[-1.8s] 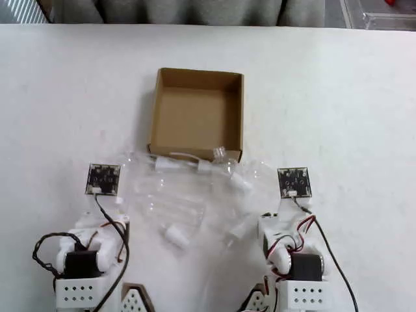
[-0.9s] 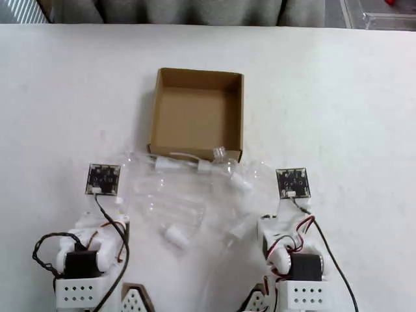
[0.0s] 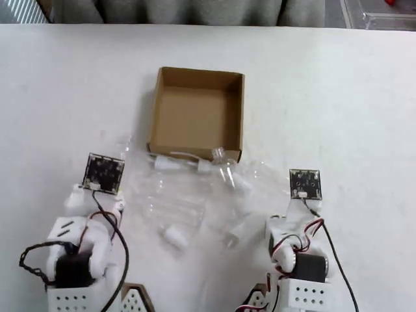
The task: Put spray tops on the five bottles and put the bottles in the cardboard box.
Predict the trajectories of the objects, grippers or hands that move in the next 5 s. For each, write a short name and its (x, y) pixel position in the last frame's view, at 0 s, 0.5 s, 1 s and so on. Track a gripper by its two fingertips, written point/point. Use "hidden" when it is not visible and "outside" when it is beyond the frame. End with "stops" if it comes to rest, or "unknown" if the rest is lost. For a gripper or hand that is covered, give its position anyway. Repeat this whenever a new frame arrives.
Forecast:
clear plastic bottle: (270, 185) (270, 185) (270, 185) (270, 185) (270, 185) (271, 185) (273, 184) (274, 183) (280, 178) stops
clear plastic bottle: (230, 186) (230, 186) (230, 186) (232, 186) (234, 188) (239, 191) (244, 194) (249, 198) (252, 192) stops
clear plastic bottle: (116, 170) (118, 177) stops
white spray top: (236, 234) (236, 234) (236, 234) (236, 235) (240, 238) (242, 240) (244, 240) (244, 241) stops
left gripper: (109, 192)/(117, 194) (101, 187)/(110, 189) (139, 169)/(152, 175) (192, 166)/(206, 178) (220, 174)/(233, 191) (229, 175)/(237, 196) (234, 175)/(238, 198) (233, 171)/(236, 184) (231, 172)/(232, 182) (231, 172)/(232, 183) (229, 169)/(232, 185)
right gripper: (281, 216)/(274, 216) (281, 216)/(274, 216) (281, 216)/(274, 216) (281, 216)/(274, 216) (281, 216)/(274, 216) (281, 216)/(274, 216) (281, 216)/(274, 216) (281, 218)/(274, 218) (315, 209)/(306, 208) (332, 207)/(323, 205) (334, 208)/(325, 206)

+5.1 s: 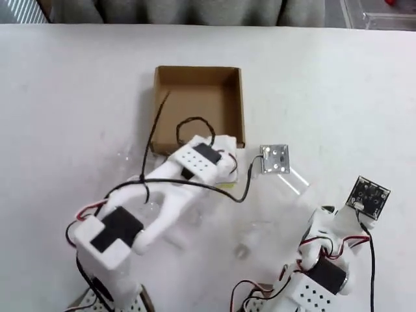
clear plastic bottle: (280, 177) (280, 177) (278, 178) (278, 179) (278, 179) (278, 179) (278, 179) (277, 178) (277, 177) (279, 173) (291, 158)
clear plastic bottle: (254, 189) (254, 191) (250, 202) (248, 208) stops
white spray top: hidden hidden hidden hidden hidden (102, 131) (76, 132) (77, 129) (75, 125) (73, 122) (70, 120)
white spray top: (246, 244) (246, 244) (252, 252) (256, 257) stops
left gripper: (229, 168)/(232, 185) (233, 164)/(235, 178) (235, 167)/(236, 178) (214, 164)/(216, 172) (159, 153)/(165, 158) (106, 144)/(115, 145) (88, 142)/(97, 140) (89, 146)/(98, 145) (86, 144)/(95, 142) (84, 142)/(93, 140) (82, 140)/(91, 139)
right gripper: (333, 208)/(325, 206) (333, 208)/(325, 206) (333, 208)/(324, 206) (332, 208)/(323, 206) (331, 208)/(323, 207) (324, 209)/(315, 210) (306, 203)/(296, 207) (288, 175)/(272, 185) (287, 168)/(263, 183) (288, 161)/(257, 179) (299, 152)/(271, 168)

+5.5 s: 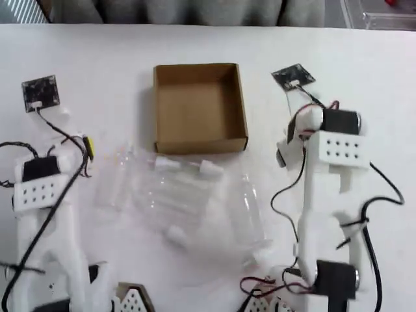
clear plastic bottle: (304, 144) (257, 131) (222, 127) (204, 137) (192, 148) (187, 155) (193, 153) (234, 142) (291, 155) (294, 157) (296, 161)
white spray top: (67, 119) (88, 87) (102, 60) (105, 41) (108, 44) (114, 50) (119, 57) (101, 75) (77, 103) (72, 110) (76, 114)
left gripper: (80, 138)/(89, 137) (89, 97)/(105, 94) (96, 64)/(115, 59) (101, 45)/(116, 37) (105, 49)/(122, 40) (112, 56)/(130, 49) (115, 64)/(133, 56) (98, 80)/(114, 72) (78, 111)/(91, 104) (80, 125)/(92, 120) (86, 134)/(97, 130)
right gripper: (311, 143)/(284, 156) (264, 123)/(238, 134) (228, 112)/(202, 124) (209, 116)/(180, 133) (196, 125)/(169, 145) (190, 133)/(163, 154) (198, 132)/(170, 151) (241, 125)/(213, 135) (300, 137)/(273, 142) (304, 149)/(278, 158) (307, 153)/(282, 163)

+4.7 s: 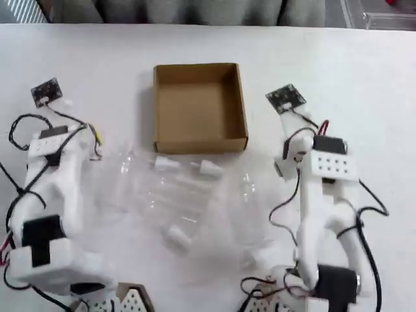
white spray top: (70, 112) (81, 114) hidden hidden hidden hidden hidden hidden hidden (53, 153) (53, 153)
white spray top: (258, 259) (258, 259) (258, 259) (258, 259) (258, 259) (258, 259) (258, 259) (258, 255) (257, 252) (257, 248) (257, 247)
left gripper: (81, 131)/(92, 126) (90, 135)/(101, 132) (99, 138)/(112, 138) (89, 141)/(118, 139) (81, 143)/(123, 140) (81, 143)/(123, 140) (81, 143)/(123, 140) (129, 176)/(164, 184) (177, 209)/(204, 229) (224, 242)/(245, 274) (237, 239)/(258, 268)
right gripper: (306, 154)/(280, 164) (308, 153)/(283, 162) (317, 148)/(286, 161) (298, 176)/(279, 190) (283, 199)/(274, 214) (287, 203)/(279, 214) (291, 207)/(283, 214) (315, 215)/(308, 221) (340, 222)/(333, 227) (364, 229)/(358, 233) (364, 230)/(358, 234)

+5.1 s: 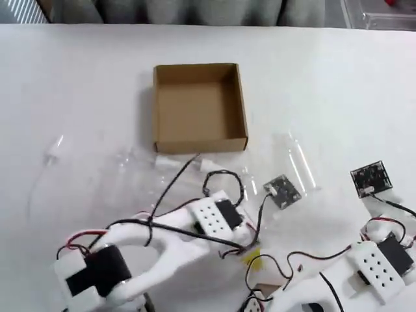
white spray top: (257, 247) (258, 246) (259, 245) hidden hidden hidden (286, 174) (287, 189) (285, 199) stops
left gripper: (239, 239)/(260, 267) (252, 240)/(270, 268) (261, 242)/(273, 260) (252, 228)/(259, 237) (244, 195)/(254, 202) (261, 186)/(275, 193) (278, 177)/(296, 184) (290, 183)/(308, 188) (282, 186)/(324, 194) (230, 176)/(293, 185) (151, 161)/(209, 165)
right gripper: (364, 230)/(358, 234) (361, 232)/(355, 236) (361, 232)/(355, 236) (361, 232)/(355, 236) (362, 232)/(355, 236) (363, 233)/(356, 237) (364, 233)/(357, 237) (364, 233)/(358, 237) (364, 233)/(358, 237) (361, 233)/(354, 236) (350, 227)/(343, 231)

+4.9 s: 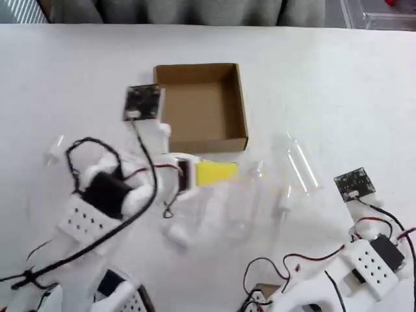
left gripper: (168, 164)/(238, 169) (110, 164)/(140, 165) (95, 172)/(122, 173) (86, 164)/(117, 162) (79, 157)/(114, 154) (79, 156)/(114, 153) (87, 155)/(119, 156) (99, 155)/(129, 161) (107, 159)/(133, 169) (108, 162)/(150, 174) (113, 161)/(143, 170)
right gripper: (356, 231)/(350, 235) (322, 210)/(313, 213) (298, 197)/(286, 200) (299, 198)/(281, 199) (298, 198)/(277, 199) (296, 199)/(276, 199) (293, 200)/(276, 200) stops

